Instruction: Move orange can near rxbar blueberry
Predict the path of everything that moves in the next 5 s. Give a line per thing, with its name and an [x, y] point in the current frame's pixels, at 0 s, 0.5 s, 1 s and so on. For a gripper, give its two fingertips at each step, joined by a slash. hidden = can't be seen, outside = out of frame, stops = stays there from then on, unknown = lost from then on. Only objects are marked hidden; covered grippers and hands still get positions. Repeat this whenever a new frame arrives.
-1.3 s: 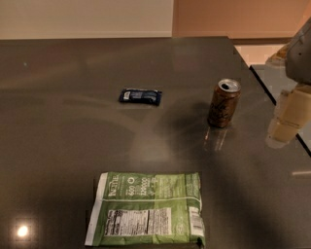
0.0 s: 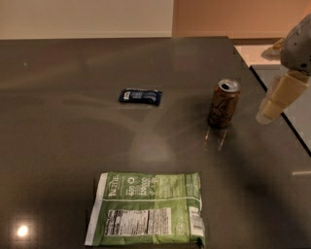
orange can: [224, 104] [224, 104] [224, 104] [223, 103] [221, 101] [215, 98] [201, 94] [185, 92] [175, 92] [171, 94] [168, 94]
robot gripper: [261, 121]/[263, 55] [249, 116]/[253, 59] [237, 115]/[244, 63] [228, 114]/[235, 69] [220, 107]/[227, 76] [211, 101]/[217, 79] [197, 97]/[203, 74] [181, 95]/[186, 73] [172, 95]/[176, 73] [167, 97]/[171, 74] [164, 98]/[169, 75]

